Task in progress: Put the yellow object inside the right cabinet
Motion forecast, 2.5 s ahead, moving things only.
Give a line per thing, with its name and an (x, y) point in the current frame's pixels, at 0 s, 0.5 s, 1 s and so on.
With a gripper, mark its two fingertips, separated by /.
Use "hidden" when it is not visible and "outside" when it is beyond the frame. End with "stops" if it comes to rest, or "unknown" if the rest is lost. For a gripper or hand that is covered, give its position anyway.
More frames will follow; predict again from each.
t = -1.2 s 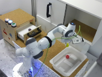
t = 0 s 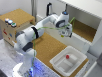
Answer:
small yellow object: (62, 35) (65, 33) hidden hidden hidden (73, 29)
gripper: (64, 34)/(62, 33) (66, 30)/(64, 29) (71, 30)/(69, 30) (74, 30)/(72, 29) (74, 28)/(72, 28) (75, 28)/(73, 28)

